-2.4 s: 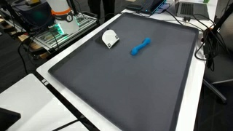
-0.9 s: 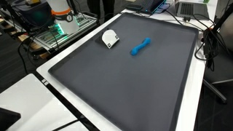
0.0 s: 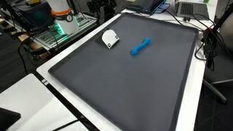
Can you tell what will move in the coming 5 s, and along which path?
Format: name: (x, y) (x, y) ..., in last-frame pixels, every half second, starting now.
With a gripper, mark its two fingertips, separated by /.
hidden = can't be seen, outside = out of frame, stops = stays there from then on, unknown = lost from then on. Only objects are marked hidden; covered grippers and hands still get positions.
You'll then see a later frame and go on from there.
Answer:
white dough scraper: (110, 39) (110, 39) (110, 39) (110, 39) (110, 39) (110, 38) (111, 38) (112, 38) (114, 34) (120, 23) (126, 15)
gripper: (100, 16)/(114, 13) (104, 23)/(116, 22) (104, 27)/(116, 27) (105, 30)/(117, 30) (106, 32)/(118, 32) (107, 33)/(117, 34) (110, 34)/(114, 34) (113, 34)/(114, 34) (115, 32)/(116, 32) (120, 19)/(121, 19) (123, 8)/(124, 8)

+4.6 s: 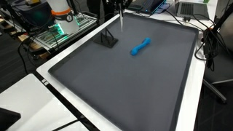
white dough scraper: (122, 21) (127, 14) (134, 17) (136, 19) (139, 20) (145, 23) (149, 28) (151, 32) (152, 34) (151, 35) (151, 36)
gripper: (121, 16)/(122, 16) (125, 8)/(125, 8) (131, 14)/(131, 14) (132, 15)/(133, 15) (133, 16)/(133, 15) (142, 21)/(143, 20) (146, 25)/(146, 25) (147, 30)/(148, 30) (148, 32)/(148, 32) (148, 33)/(148, 33) (147, 34)/(147, 34)

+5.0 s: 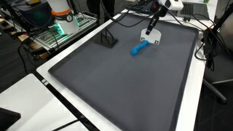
white dough scraper: (151, 36) (150, 37) (148, 38) (147, 38) (145, 37) (144, 35) (144, 32) (145, 29) (145, 31) (145, 34) (145, 36)
gripper: (147, 34)/(147, 34) (146, 35)/(147, 35) (145, 36)/(145, 35) (144, 36)/(144, 35) (141, 34)/(141, 34) (141, 33)/(141, 33) (141, 30)/(141, 29) (142, 27)/(142, 26) (141, 28)/(141, 28) (141, 32)/(141, 31) (141, 35)/(141, 34)

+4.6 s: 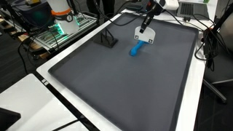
white dough scraper: (145, 35) (145, 37) (145, 39) (144, 40) (144, 41) (142, 40) (138, 40) (137, 38) stops
gripper: (141, 32)/(141, 32) (141, 35)/(141, 35) (142, 37)/(142, 36) (141, 38)/(141, 37) (140, 38)/(140, 38) (139, 38)/(139, 38) (135, 37)/(135, 37) (133, 36)/(134, 35) (134, 32)/(135, 32) (135, 32)/(135, 31) (133, 34)/(134, 33)

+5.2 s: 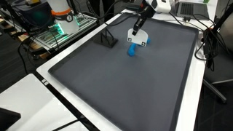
white dough scraper: (138, 37) (138, 40) (137, 42) (136, 43) (135, 43) (133, 43) (132, 42) (130, 41) (131, 39) (133, 38) (134, 40)
gripper: (134, 35)/(134, 34) (134, 38)/(134, 37) (133, 39)/(133, 39) (132, 40)/(132, 40) (131, 41)/(132, 40) (130, 40)/(130, 40) (128, 39)/(128, 39) (127, 38)/(127, 38) (127, 36)/(127, 36) (128, 36)/(129, 35) (129, 37)/(130, 37)

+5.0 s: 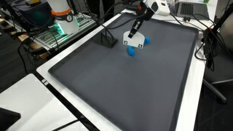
white dough scraper: (134, 40) (134, 42) (133, 44) (132, 45) (131, 45) (130, 45) (129, 45) (128, 45) (126, 43) (124, 38) (122, 32)
gripper: (129, 37)/(130, 37) (130, 40)/(130, 40) (129, 42)/(130, 42) (129, 43)/(129, 42) (127, 43)/(127, 43) (126, 43)/(126, 43) (124, 43)/(124, 43) (123, 43)/(123, 43) (122, 42)/(122, 42) (121, 39)/(121, 38) (118, 29)/(119, 29)

